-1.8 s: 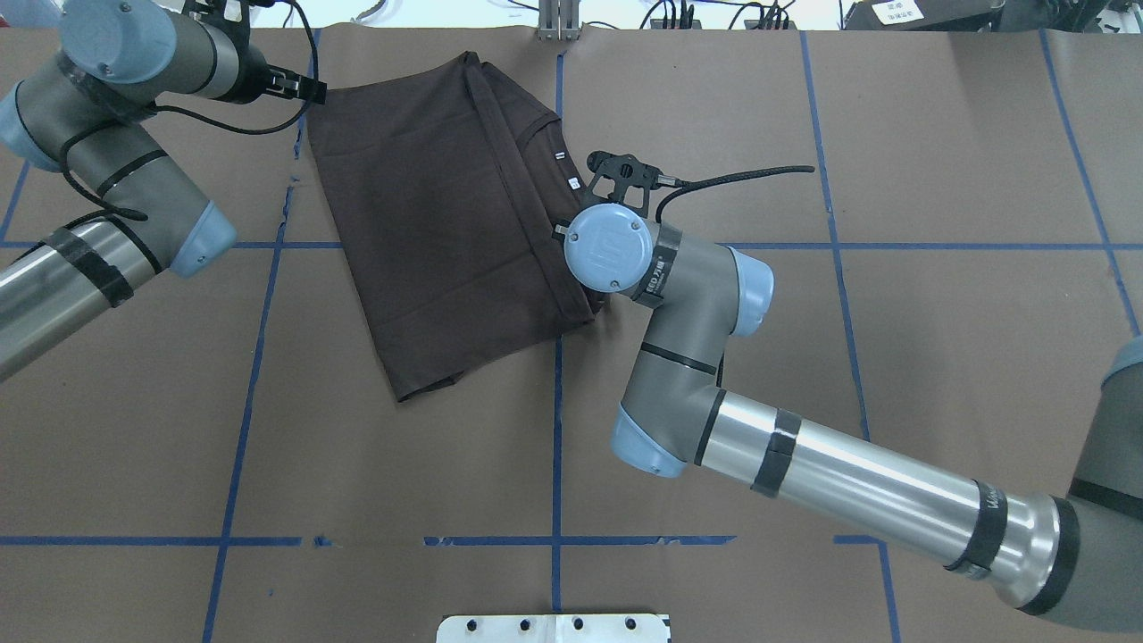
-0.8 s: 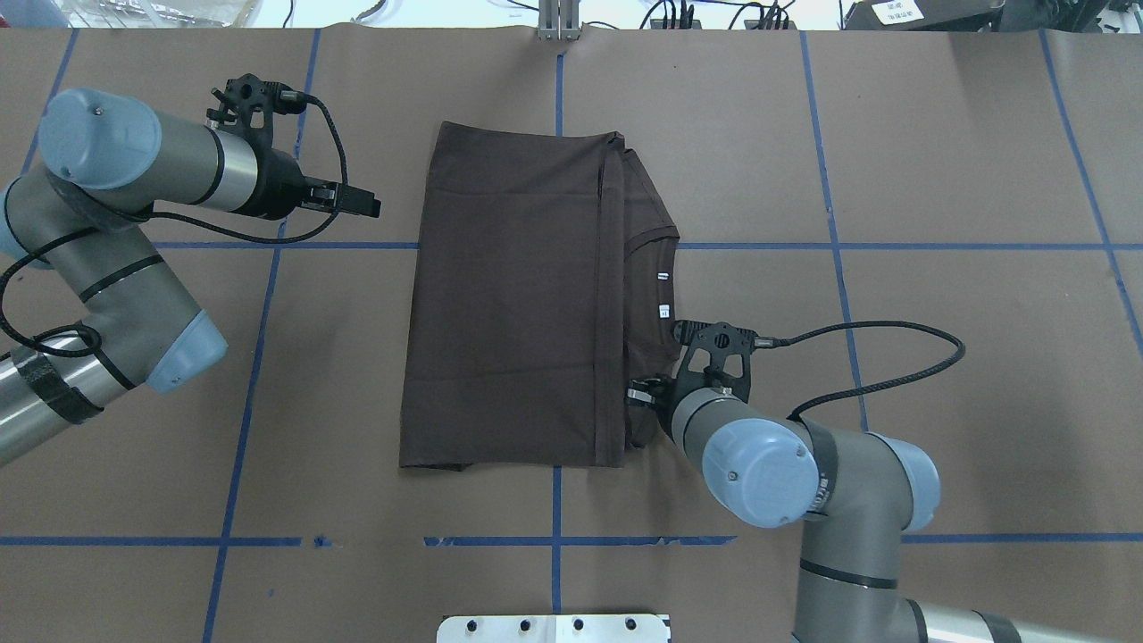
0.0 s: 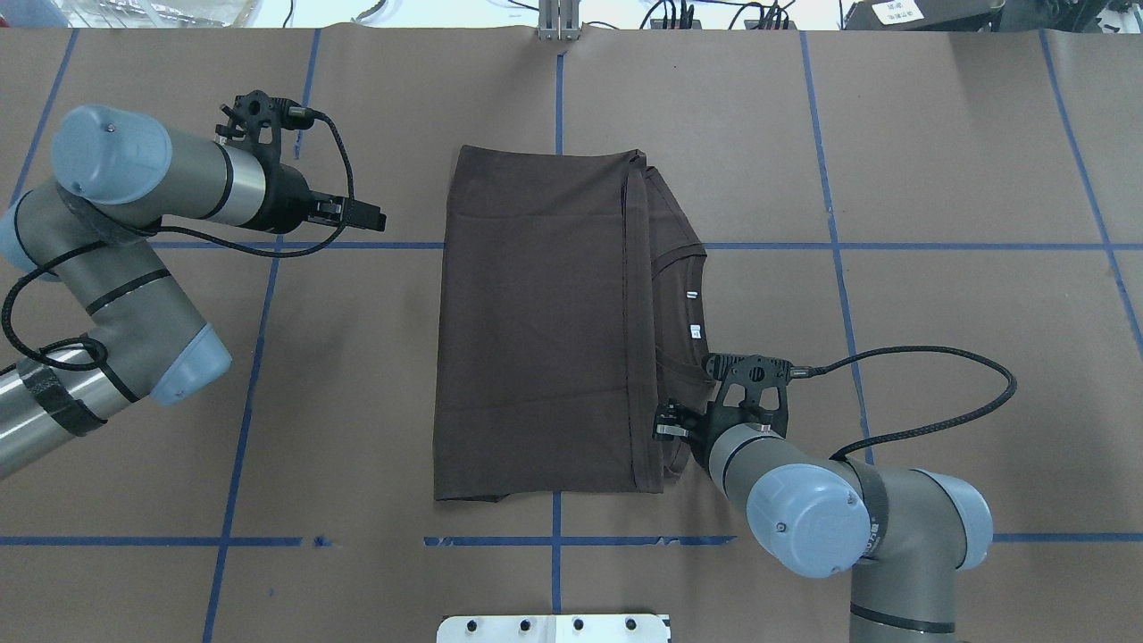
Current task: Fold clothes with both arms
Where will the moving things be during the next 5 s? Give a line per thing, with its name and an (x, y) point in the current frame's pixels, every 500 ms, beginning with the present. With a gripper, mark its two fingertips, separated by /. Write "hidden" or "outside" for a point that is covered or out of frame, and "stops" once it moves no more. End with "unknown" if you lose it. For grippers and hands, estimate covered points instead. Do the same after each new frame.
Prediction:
robot's right gripper: (674, 407)/(705, 408) (648, 433)/(717, 422) (635, 483)/(682, 466) (637, 500)/(672, 485) (638, 494)/(665, 481) (642, 484)/(656, 478) (636, 483)/(652, 476) (637, 479)/(638, 478) (637, 475)/(638, 475) (668, 468)/(668, 468) (712, 481)/(713, 481)

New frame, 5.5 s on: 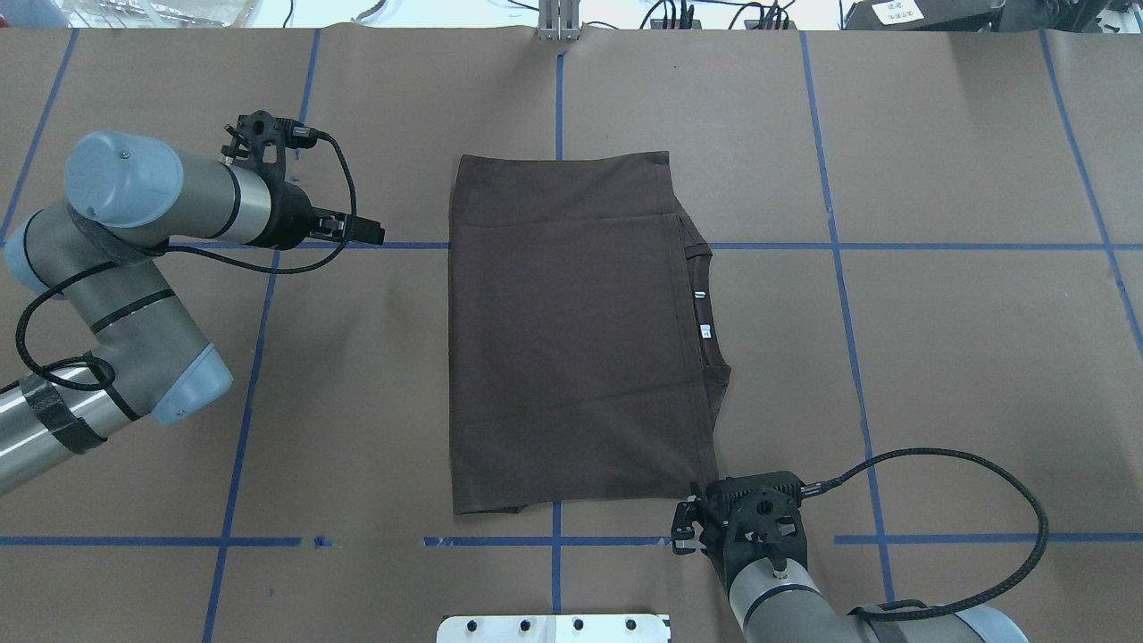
robot's left gripper: (327, 229)/(382, 237) (359, 261)/(416, 260) (413, 387)/(477, 372) (424, 488)/(482, 467) (447, 504)/(483, 488) (450, 505)/(486, 490) (464, 504)/(479, 497) (465, 509)/(481, 502) (465, 511)/(481, 504) (464, 512)/(481, 505) (471, 509)/(473, 508)
robot's right gripper: (697, 486)/(724, 482) (659, 470)/(731, 464) (658, 442)/(728, 451) stops

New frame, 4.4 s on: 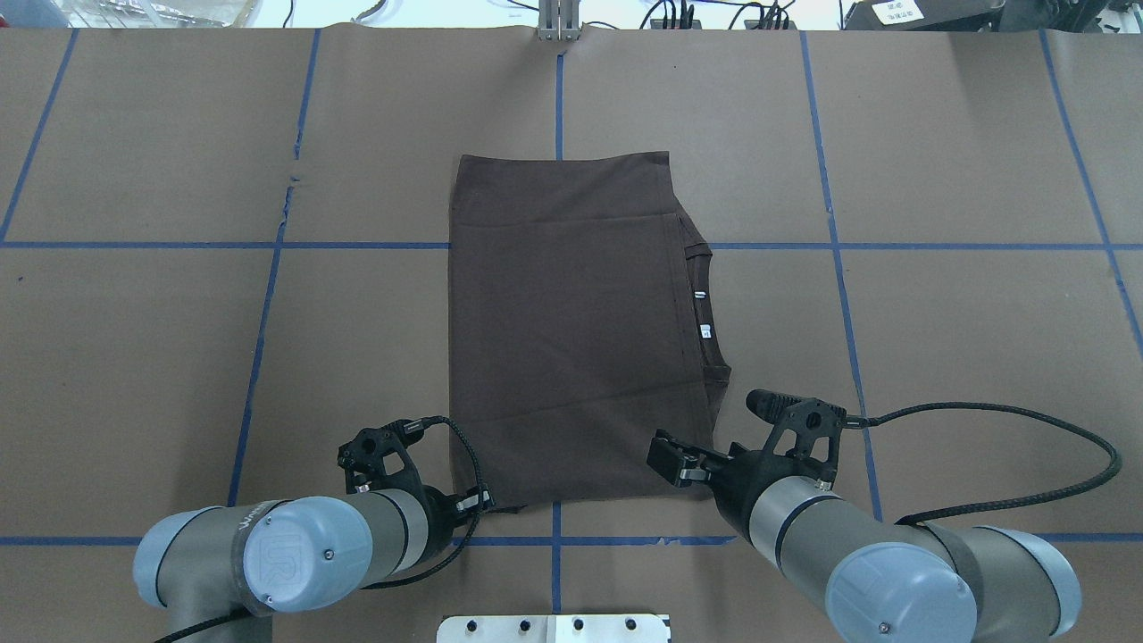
robot's right gripper: (659, 437)/(728, 448) (660, 438)/(728, 449) (659, 436)/(722, 456) (679, 461)/(742, 481) (656, 467)/(720, 480) (645, 459)/(707, 472) (649, 457)/(710, 470) (651, 456)/(710, 470) (654, 455)/(704, 468) (674, 456)/(679, 458) (671, 451)/(676, 452)

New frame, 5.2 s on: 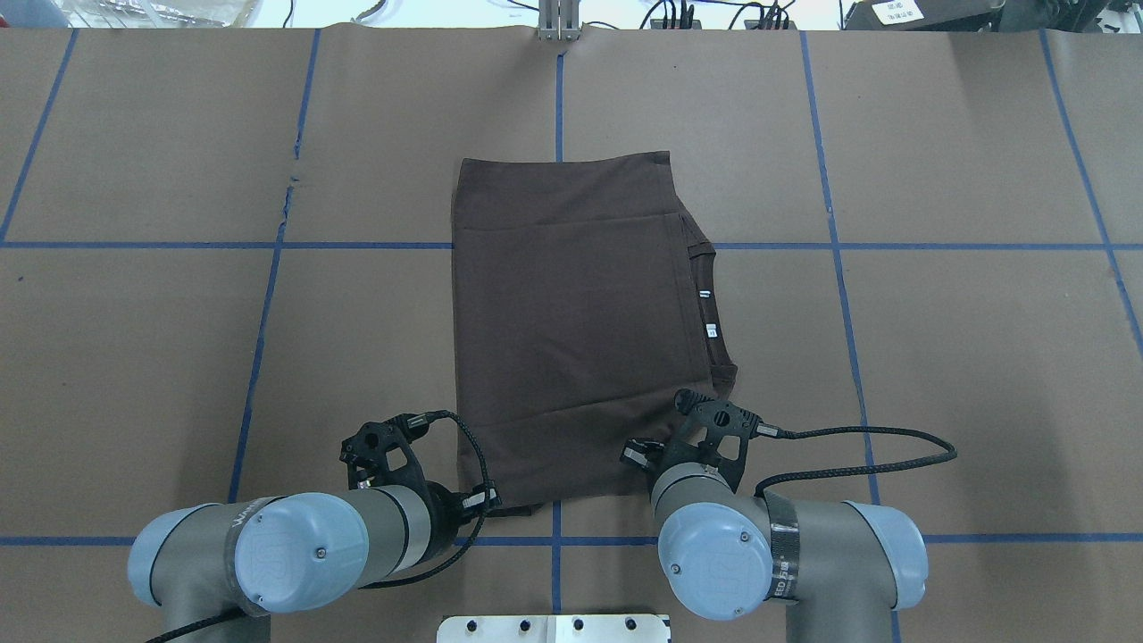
dark brown T-shirt: (582, 332) (577, 370) (583, 420) (583, 416) (583, 389) (584, 375) (587, 371) (589, 365) stops
robot's left gripper: (481, 505)/(483, 504) (467, 523)/(469, 523) (425, 551)/(427, 550) (442, 499)/(444, 499) (448, 367)/(450, 366) (463, 316)/(465, 316) (461, 311)/(463, 310) (452, 298)/(456, 297) (422, 281)/(471, 277) (408, 280)/(475, 276) (407, 281)/(474, 276)
robot's right gripper: (664, 447)/(670, 449) (666, 455)/(672, 457) (694, 498)/(700, 501) (685, 476)/(692, 478) (663, 389)/(669, 391) (647, 328)/(652, 330) (640, 311)/(645, 313) (645, 302)/(652, 304) (610, 288)/(667, 297) (584, 337)/(651, 337) (606, 323)/(671, 318)

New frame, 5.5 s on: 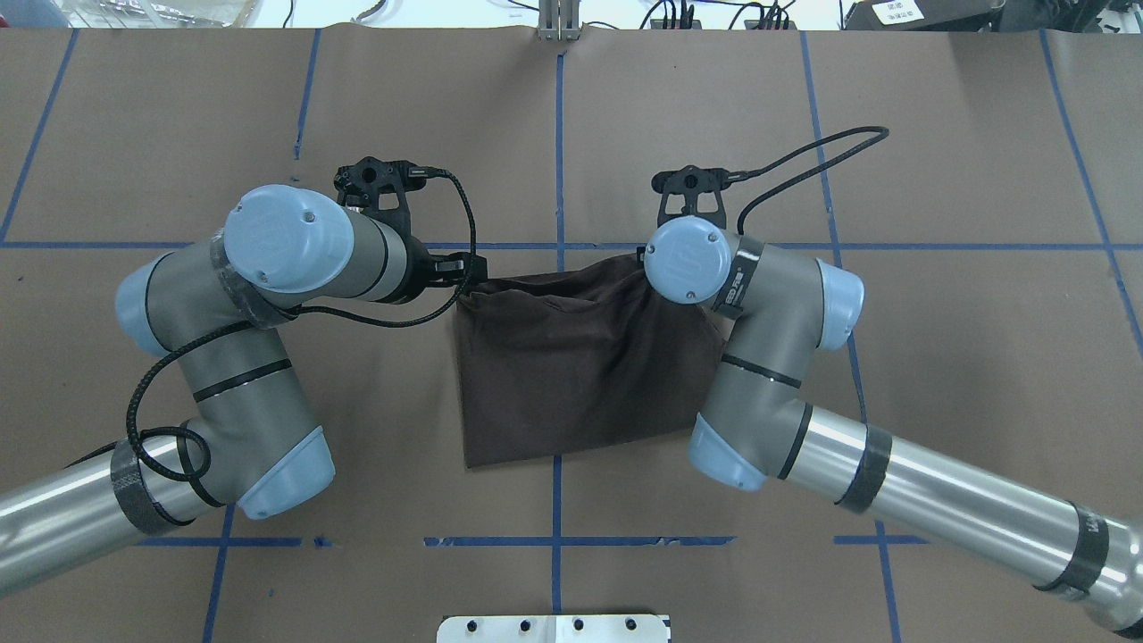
dark brown T-shirt: (593, 361) (593, 361) (593, 361) (593, 361) (593, 361) (593, 361) (593, 361) (593, 361) (580, 354) (565, 345) (550, 337)
robot's left gripper: (407, 281)/(474, 276) (418, 295)/(484, 289) (469, 358)/(536, 356) (495, 354)/(560, 353) (448, 291)/(511, 286) (398, 223)/(459, 220) (411, 235)/(472, 233) (431, 292)/(489, 282) (455, 301)/(474, 297) (455, 299)/(456, 298) (427, 274)/(428, 274)
robot's right gripper: (667, 253)/(729, 251) (710, 175)/(774, 179) (702, 164)/(766, 169) (706, 167)/(770, 172) stops

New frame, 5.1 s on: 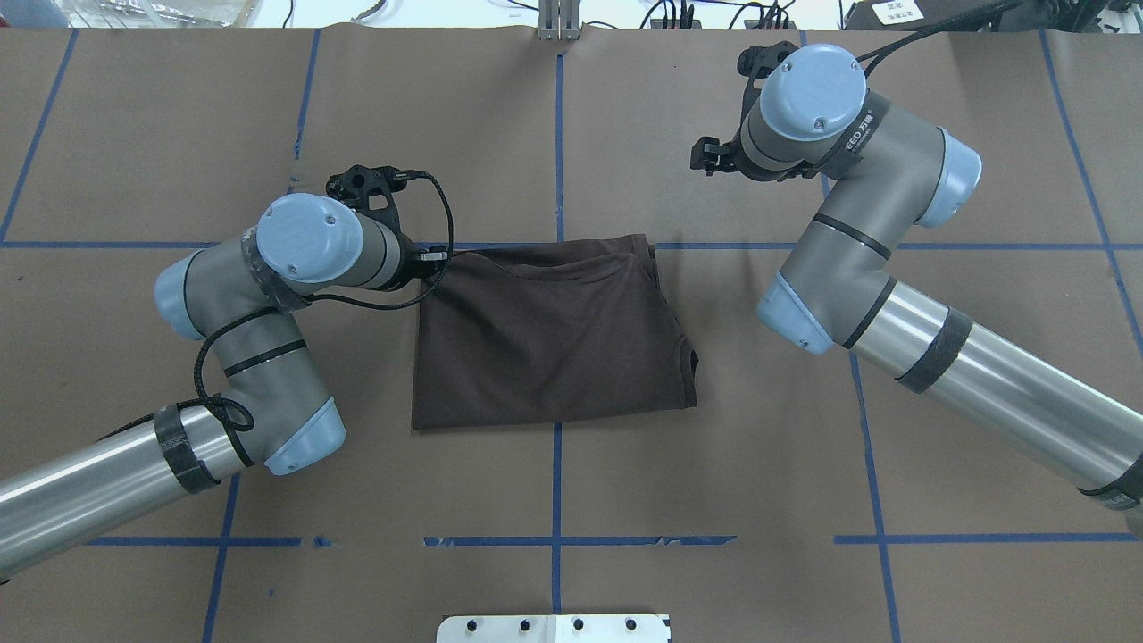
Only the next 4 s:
dark brown T-shirt: (548, 336) (525, 320) stops
robot's left gripper: (422, 269)/(423, 269) (398, 241)/(410, 240) (365, 226)/(423, 224) stops
robot's right gripper: (711, 170)/(775, 175) (686, 173)/(751, 179) (623, 203)/(687, 210) (599, 234)/(649, 240) (602, 242)/(641, 245) (607, 251)/(643, 254) (606, 253)/(636, 255) (602, 257)/(630, 259) (614, 259)/(616, 259)

